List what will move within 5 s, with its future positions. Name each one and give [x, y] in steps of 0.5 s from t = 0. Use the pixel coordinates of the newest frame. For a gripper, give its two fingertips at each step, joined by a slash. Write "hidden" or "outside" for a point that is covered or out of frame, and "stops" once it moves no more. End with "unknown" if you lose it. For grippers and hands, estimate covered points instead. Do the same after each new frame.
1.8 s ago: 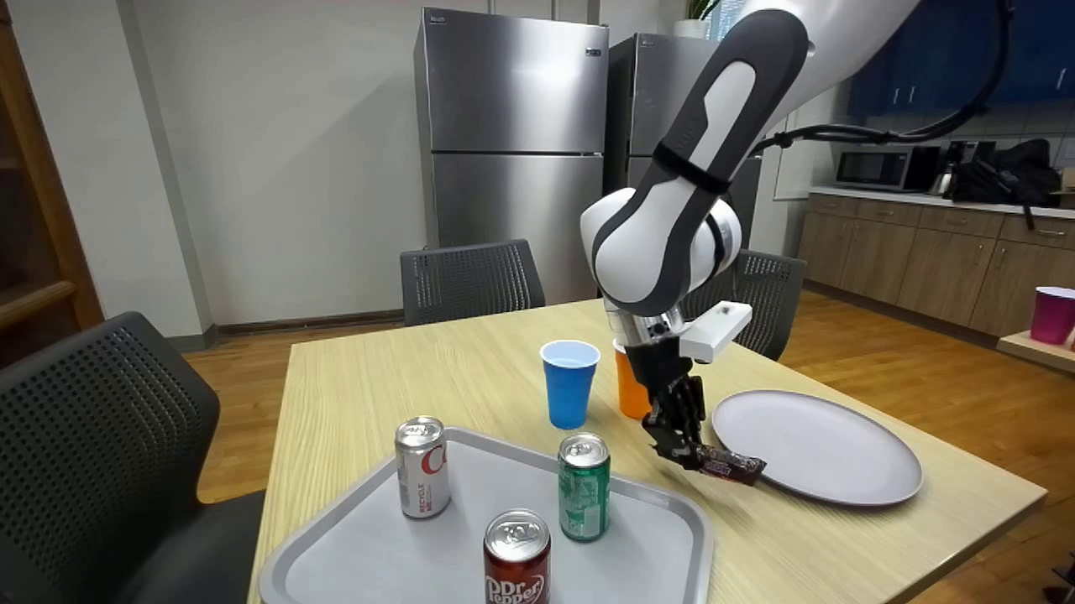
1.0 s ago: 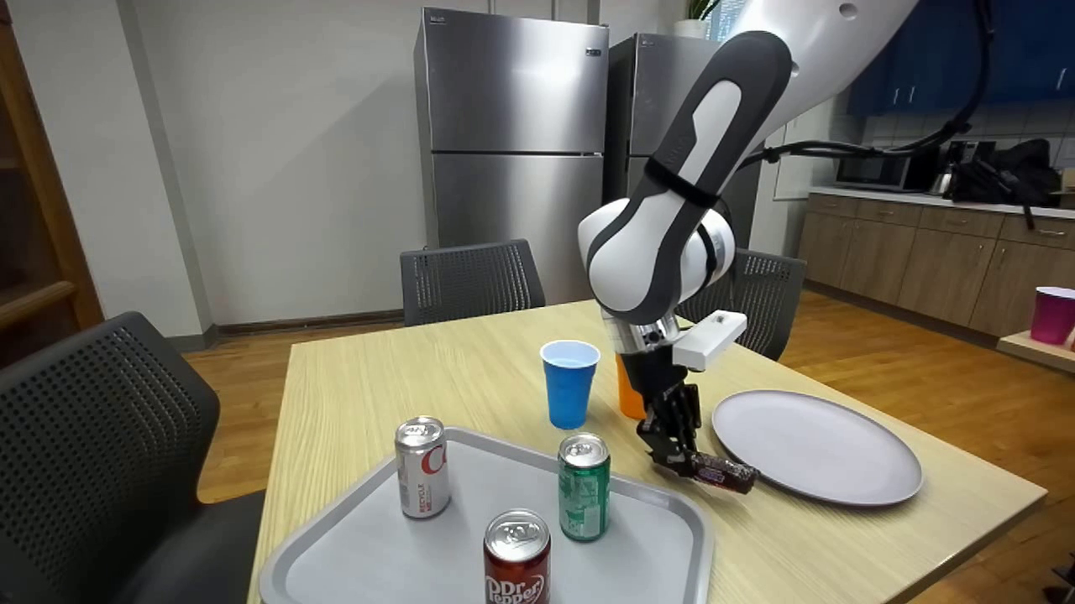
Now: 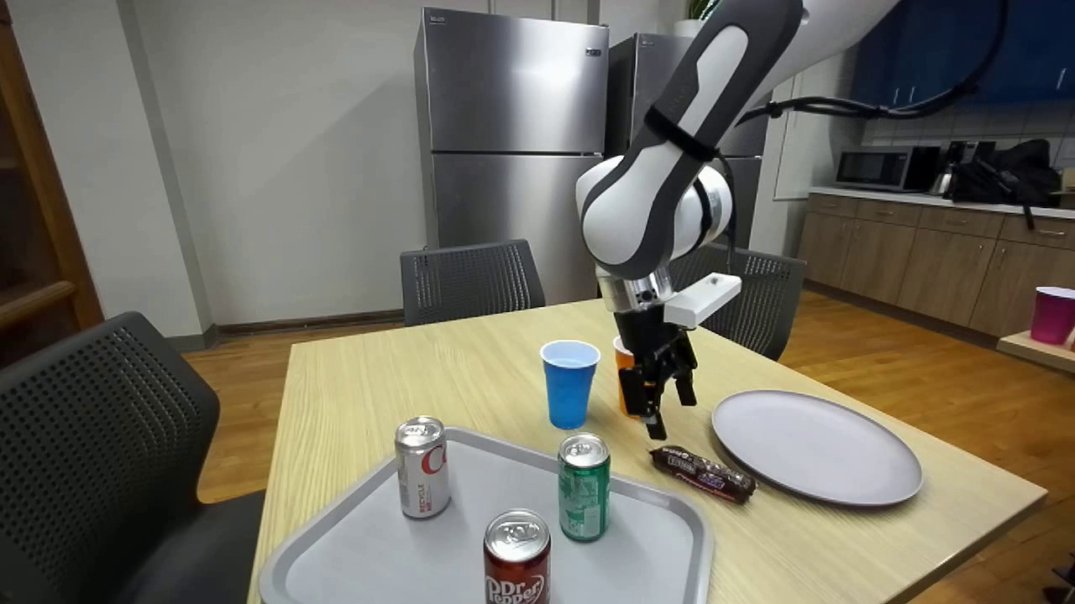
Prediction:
gripper: [687, 406]/[663, 438] [676, 370]/[649, 399] [655, 346]/[625, 375] [627, 350]/[593, 384] [622, 371]/[583, 406] [614, 399]/[574, 437] [614, 425]/[573, 466] [615, 446]/[572, 488] [614, 452]/[570, 493] [607, 452]/[563, 491] [598, 456]/[568, 482]

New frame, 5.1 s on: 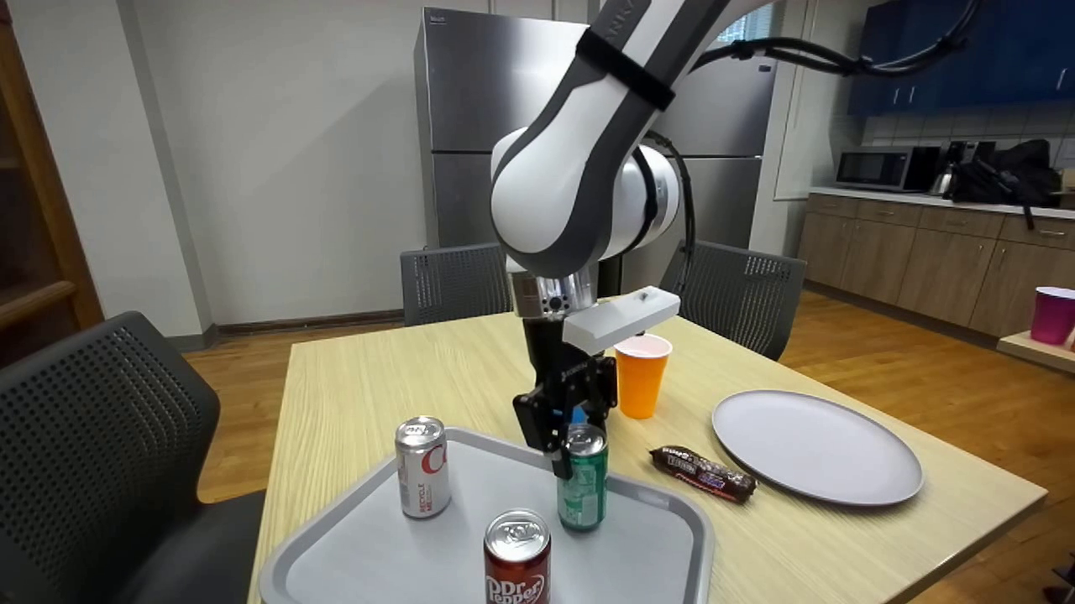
green soda can: [581, 478] [605, 422] [637, 369] [712, 350] [775, 348] [813, 364] [816, 384] [816, 390] [815, 396] stops
gripper: [597, 450]/[567, 475] [598, 392]/[568, 413] [652, 349]/[622, 365] [729, 332]/[698, 345] [795, 330]/[762, 340] [834, 348]/[797, 356] [838, 370]/[799, 375] [839, 379]/[799, 383] [842, 382]/[801, 386] [846, 363]/[787, 368] [831, 332]/[773, 337]

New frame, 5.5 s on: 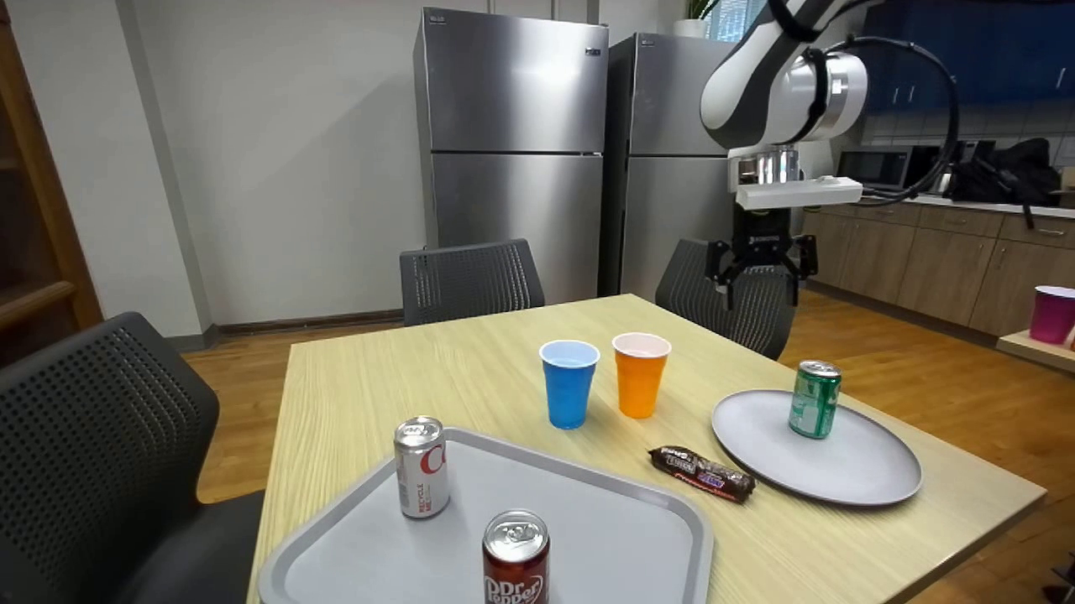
gripper: [790, 306]/[733, 311] [736, 296]/[679, 302] [674, 301]/[618, 310] [610, 308]/[551, 319] [552, 329]/[489, 346] [508, 360]/[444, 385] [474, 393]/[408, 424] [459, 416]/[394, 450] [450, 426]/[385, 460] stops

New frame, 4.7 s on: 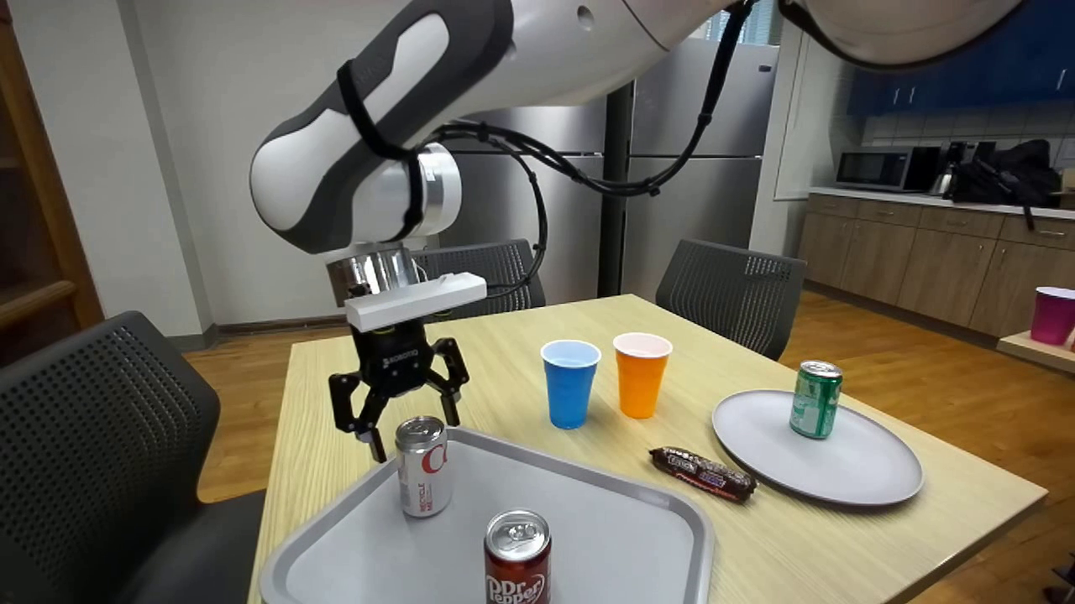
silver Diet Coke can: [422, 468] [422, 468] [431, 443] [452, 410] [513, 374] [594, 369] [673, 377] [727, 388] [773, 399] [818, 410] [836, 426]
gripper: [451, 426]/[386, 460] [447, 438]/[399, 464] [447, 434]/[404, 456] [471, 385]/[431, 401] [534, 353]/[497, 367] [614, 348]/[578, 360] [694, 354]/[657, 365] [767, 372]/[728, 381] [813, 383]/[771, 391] [845, 392]/[800, 398] [864, 406]/[817, 412]

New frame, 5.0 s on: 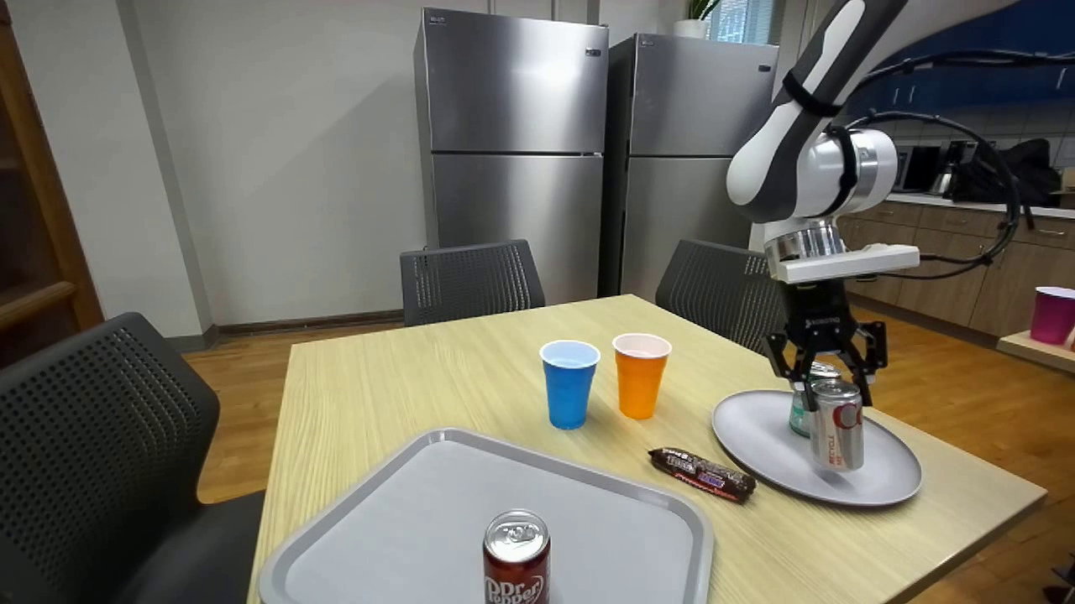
gripper: [864, 406]/[817, 412] [866, 416]/[816, 420] [860, 412]/[811, 415] [868, 404]/[801, 408] [861, 382]/[789, 385] [817, 349]/[748, 353] [752, 338]/[686, 345] [683, 342]/[616, 354] [626, 362]/[556, 384] [594, 413]/[519, 447] [583, 465]/[504, 513]

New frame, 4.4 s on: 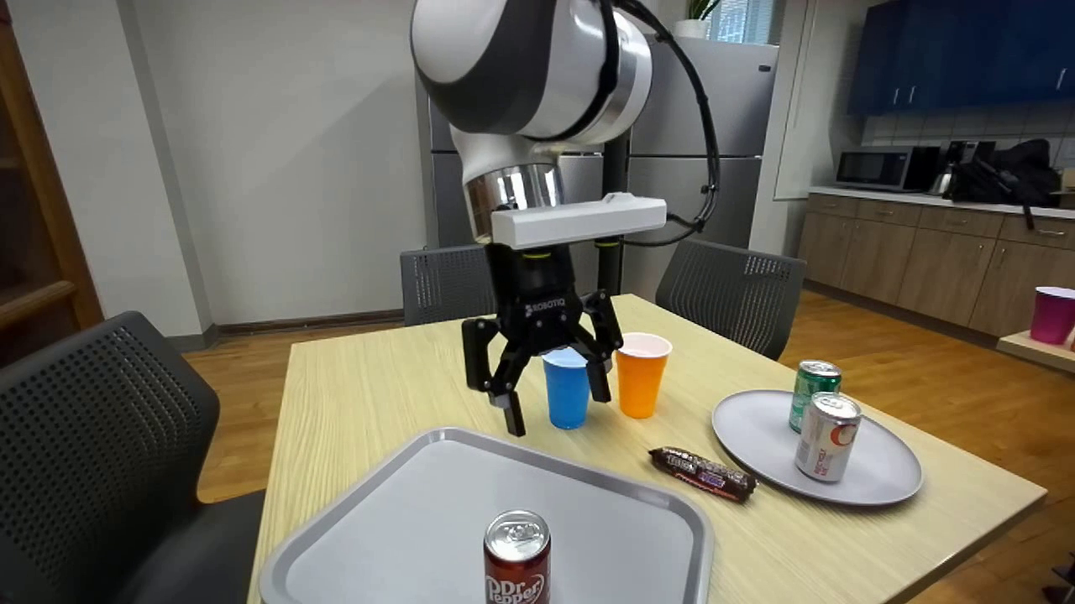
red Dr Pepper can: [517, 572] [517, 572] [517, 572] [517, 572] [517, 572] [517, 572] [517, 566] [523, 527] [554, 464] [609, 410] [663, 379]
gripper: [598, 401]/[524, 433] [585, 455]/[507, 500] [582, 498]/[505, 558] [580, 524]/[504, 589] [565, 532]/[488, 595] [556, 527]/[479, 586] [541, 534]/[490, 572] [541, 502]/[492, 536] [571, 436]/[525, 460] [630, 384]/[586, 400] [684, 360]/[641, 370]

